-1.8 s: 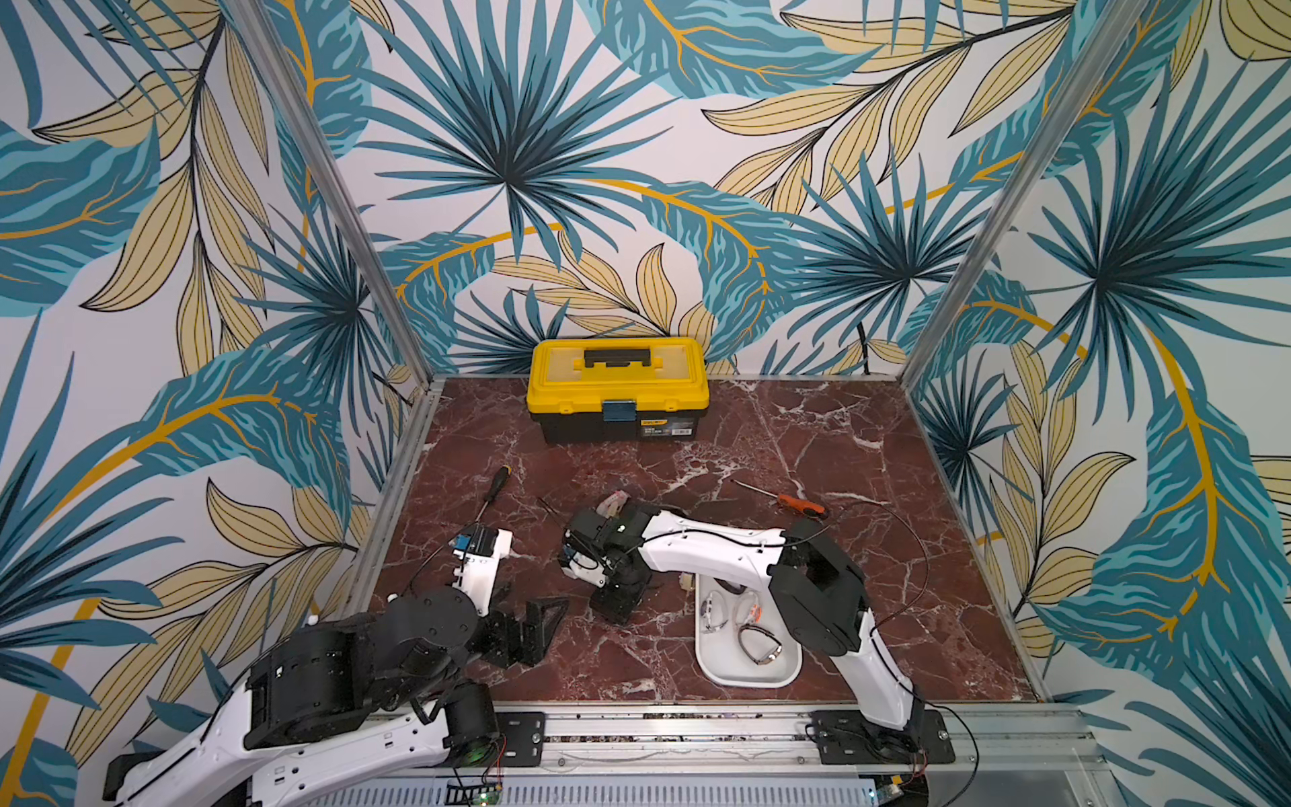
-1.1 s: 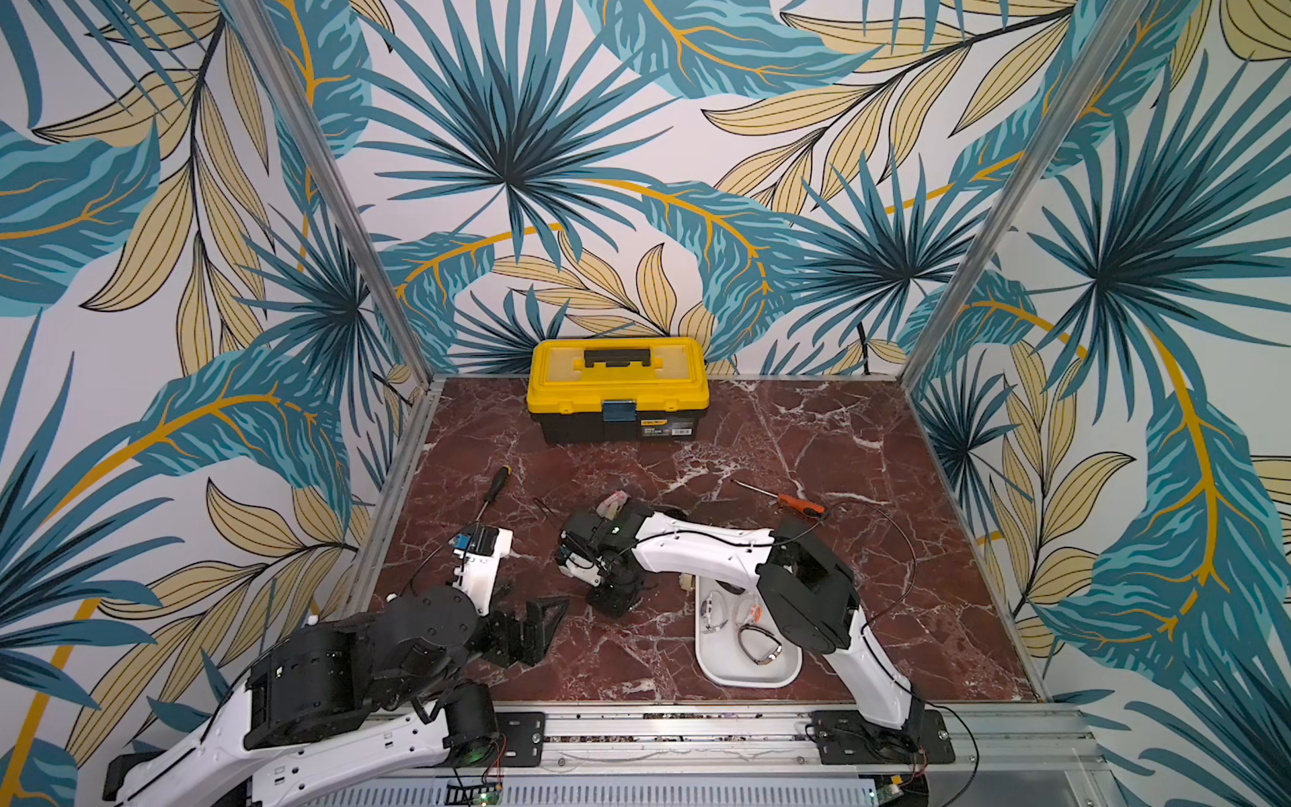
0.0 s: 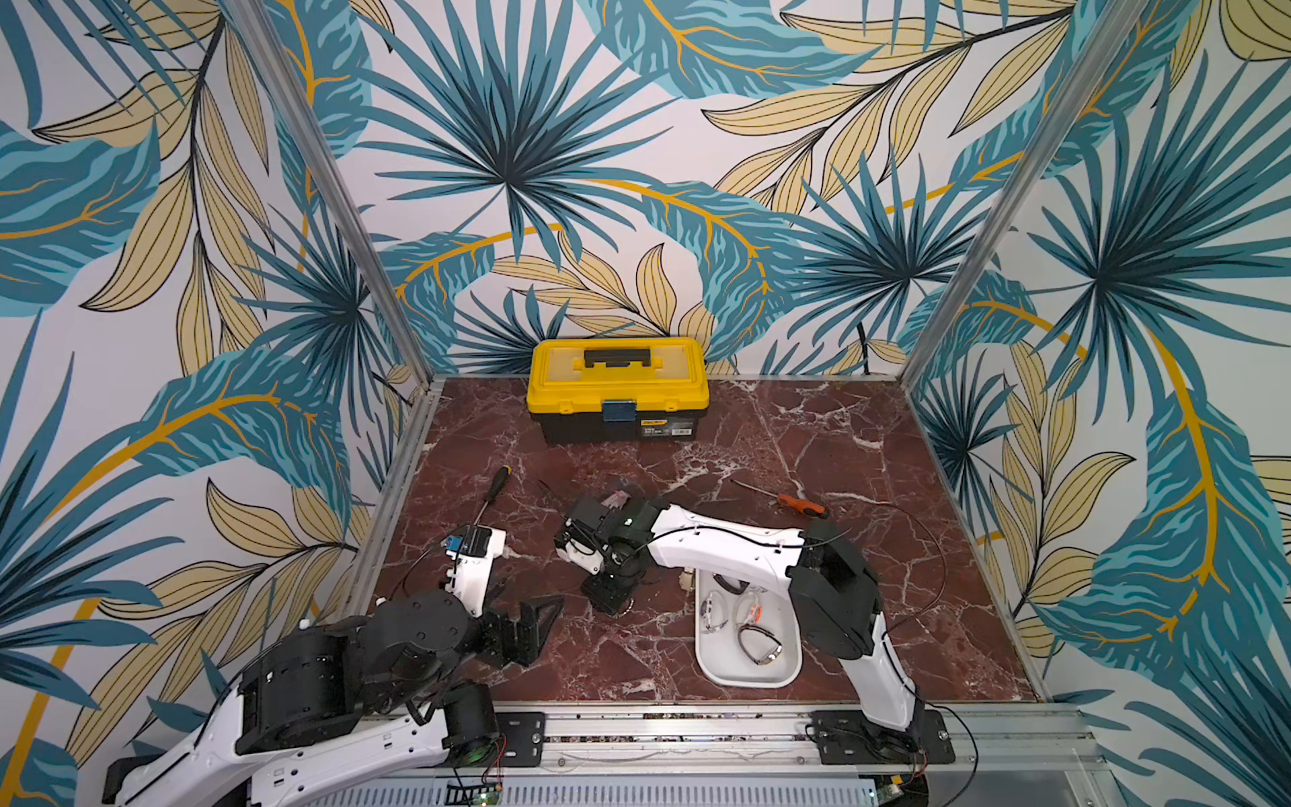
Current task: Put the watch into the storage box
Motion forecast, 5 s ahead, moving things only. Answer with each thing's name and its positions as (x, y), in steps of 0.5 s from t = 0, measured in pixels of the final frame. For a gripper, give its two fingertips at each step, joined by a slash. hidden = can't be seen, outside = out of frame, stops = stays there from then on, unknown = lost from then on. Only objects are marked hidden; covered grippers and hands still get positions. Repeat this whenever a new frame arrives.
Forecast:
silver metal watch: (617, 607) (617, 607) hidden hidden hidden hidden hidden hidden (724, 652) stops
robot's left gripper: (508, 583)/(564, 602) (508, 583)/(564, 601) (508, 583)/(564, 601) (506, 582)/(562, 601) (530, 573)/(582, 603) (583, 554)/(632, 601) (604, 555)/(651, 605) (612, 555)/(658, 605) (609, 557)/(657, 602) (591, 565)/(641, 585) (582, 573)/(622, 588)
robot's right gripper: (596, 608)/(612, 588) (603, 612)/(616, 592) (611, 612)/(616, 603) (610, 610)/(614, 606) (627, 571)/(632, 567) (719, 587)/(724, 585) (719, 618)/(725, 617) (714, 637)/(721, 635) (719, 632)/(736, 629) (767, 609)/(807, 597) (768, 633)/(805, 614)

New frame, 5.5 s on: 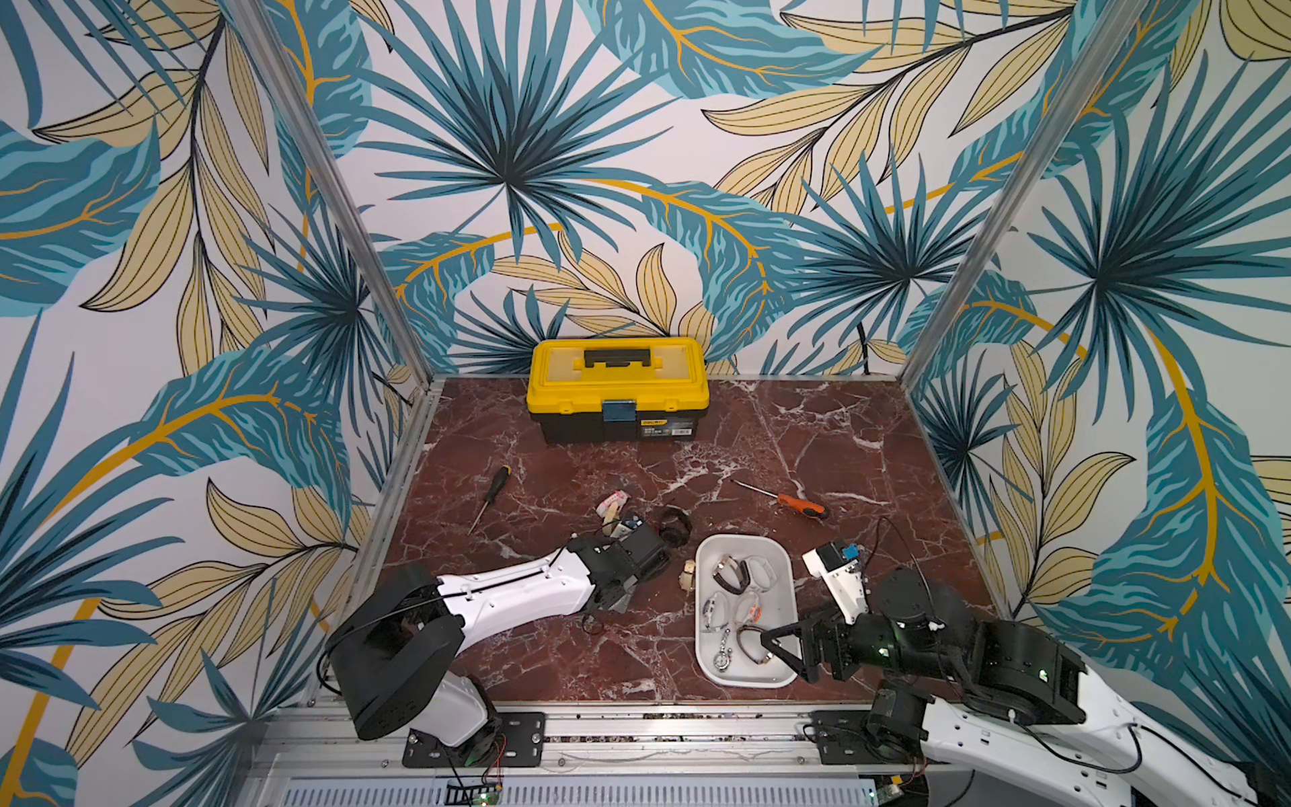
tan strap watch: hidden hidden hidden (639, 559) (681, 575) (740, 595) (771, 601) (777, 605) stops
robot's left gripper: (585, 568)/(616, 583) (595, 554)/(619, 567) (611, 552)/(618, 556) (617, 537)/(623, 539) (663, 570)/(667, 571) (741, 589)/(745, 589) (767, 590)/(770, 590) (769, 602)/(775, 601) (756, 606)/(775, 604) (746, 570)/(777, 568) (657, 523)/(692, 525)

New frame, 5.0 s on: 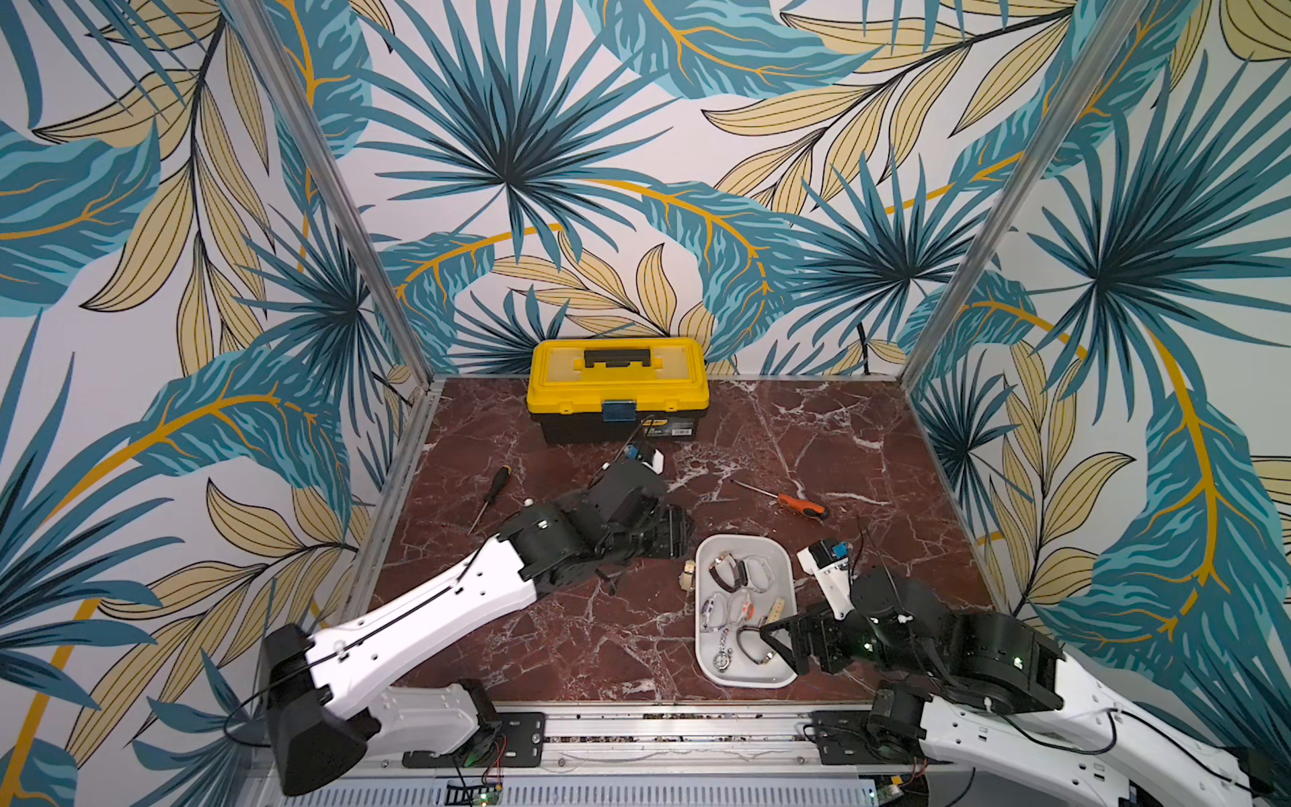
beige strap watch: hidden (635, 537) (635, 537) hidden hidden (635, 541) (635, 541) (652, 548) (680, 561) (707, 574) (718, 581)
robot's left gripper: (657, 523)/(692, 525) (577, 527)/(627, 539) (552, 547)/(610, 566) (534, 555)/(593, 572) (536, 555)/(594, 573) (539, 559)/(596, 580) (536, 560)/(593, 581) (534, 562)/(590, 582) (537, 560)/(594, 580) (545, 556)/(601, 577) (556, 556)/(611, 577)
robot's right gripper: (761, 631)/(805, 611) (711, 610)/(758, 596) (631, 563)/(677, 548) (616, 548)/(644, 537) (614, 544)/(636, 537) (617, 537)/(636, 531) (622, 537)/(627, 536) (617, 535)/(622, 534) (607, 519)/(612, 518) (683, 543)/(688, 543) (718, 569)/(724, 569)

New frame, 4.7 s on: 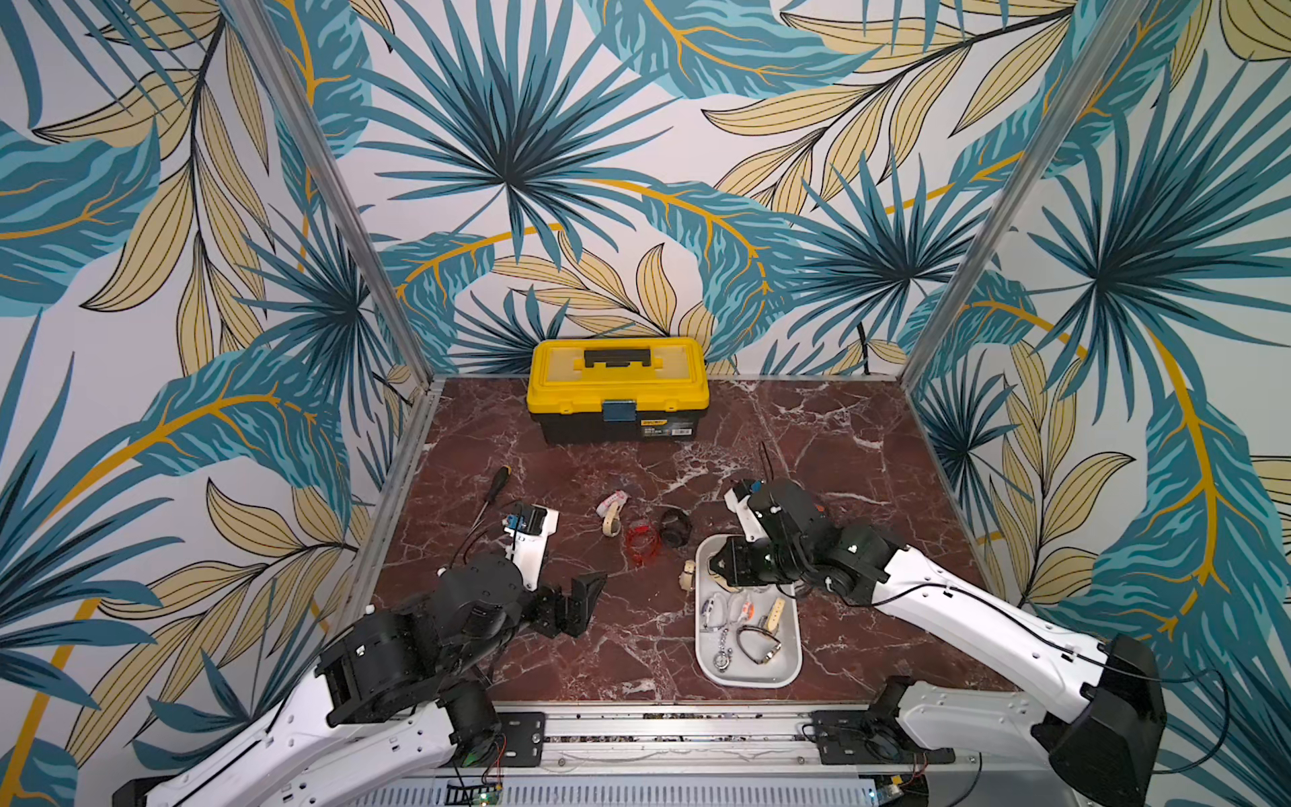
cream looped watch: (611, 521) (611, 521) (611, 521) (611, 521) (611, 521) hidden hidden hidden hidden hidden (718, 549)
robot's left gripper: (550, 556)/(606, 577) (557, 558)/(612, 579) (556, 559)/(611, 580) (557, 560)/(612, 580) (570, 564)/(627, 580) (577, 550)/(625, 555) (594, 517)/(622, 525) (600, 508)/(618, 515) (606, 509)/(609, 511) (599, 490)/(602, 491) (679, 526)/(682, 527)
robot's right gripper: (712, 564)/(716, 564) (714, 573)/(720, 573) (699, 573)/(704, 574) (695, 574)/(714, 576) (704, 561)/(748, 562) (762, 599)/(797, 586) (770, 623)/(801, 606) (755, 619)/(786, 600) (743, 612)/(775, 592) (736, 602)/(771, 583) (756, 609)/(793, 589)

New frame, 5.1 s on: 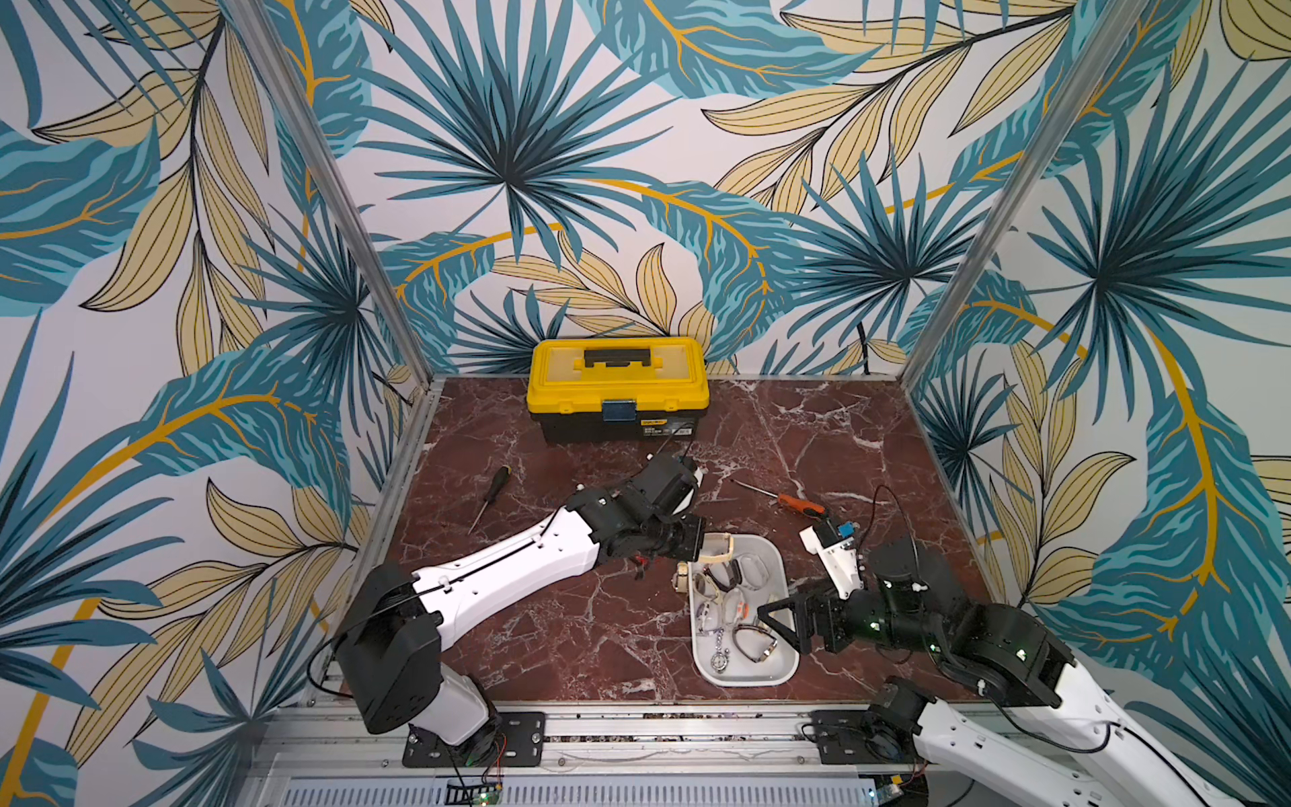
cream looped watch: (718, 549) (738, 558) (754, 567) stops
robot's left gripper: (697, 538)/(700, 539) (725, 555)/(728, 555) (738, 560)/(742, 560) (740, 562)/(744, 563) (739, 562)/(749, 564) (729, 548)/(753, 552) (695, 529)/(732, 540) (576, 532)/(628, 551) (542, 553)/(596, 571) stops
robot's right gripper: (759, 612)/(797, 592) (763, 615)/(805, 598) (766, 613)/(808, 596) (766, 613)/(808, 597) (766, 614)/(808, 597) (766, 614)/(808, 597) (756, 610)/(799, 596) (668, 558)/(713, 552) (611, 547)/(642, 540) (617, 555)/(637, 549) (622, 550)/(639, 544)

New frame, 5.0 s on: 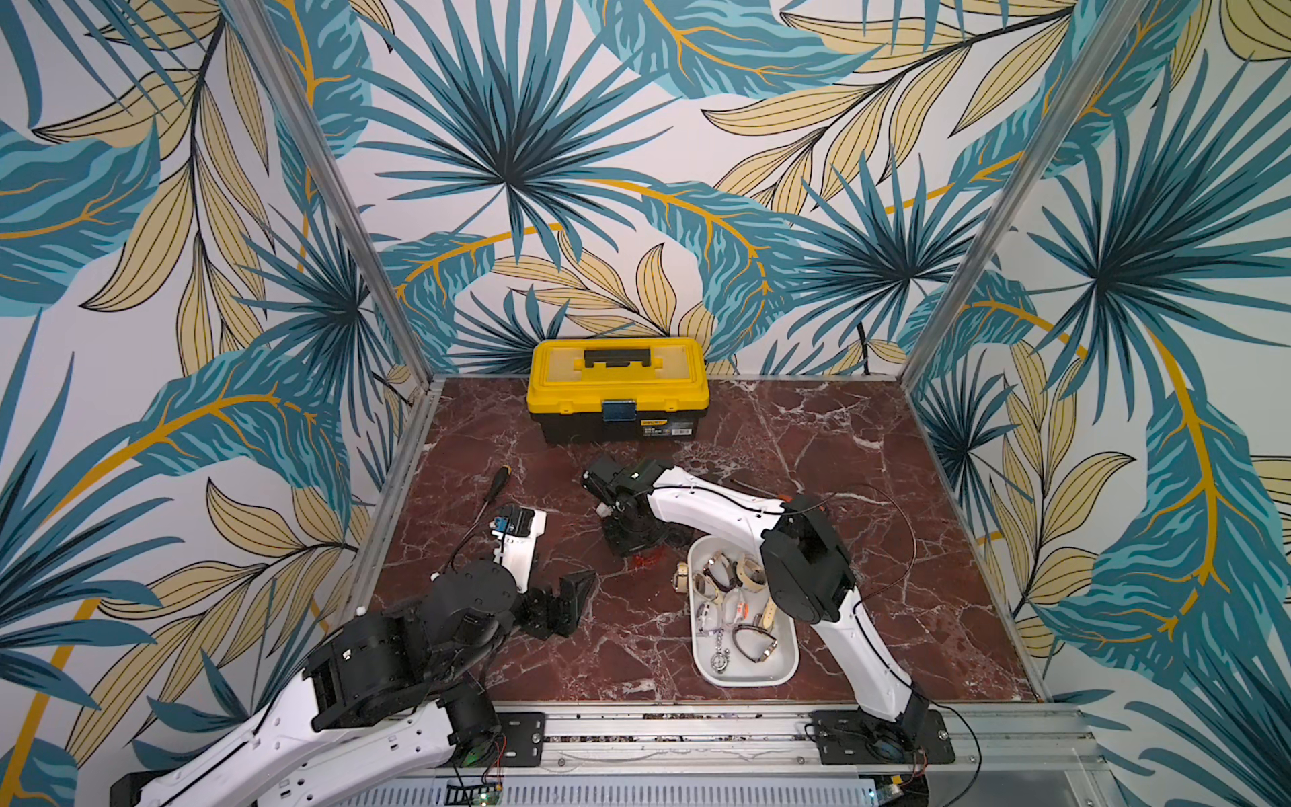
red watch: (643, 551) (643, 551) hidden hidden hidden hidden hidden (712, 585) stops
robot's left gripper: (541, 559)/(595, 576) (536, 559)/(590, 575) (548, 562)/(599, 583) (563, 560)/(613, 581) (570, 560)/(620, 582) (571, 566)/(620, 587) (571, 567)/(620, 588) (572, 565)/(622, 586) (577, 570)/(632, 587) (580, 552)/(625, 551) (587, 517)/(620, 520)
robot's right gripper: (622, 550)/(639, 544) (632, 542)/(634, 541) (645, 541)/(647, 539) (697, 572)/(699, 570) (695, 580)/(697, 579) (698, 592)/(701, 591) (691, 593)/(707, 586) (687, 582)/(717, 571) (694, 582)/(744, 564) (720, 596)/(766, 577) (720, 603)/(763, 584)

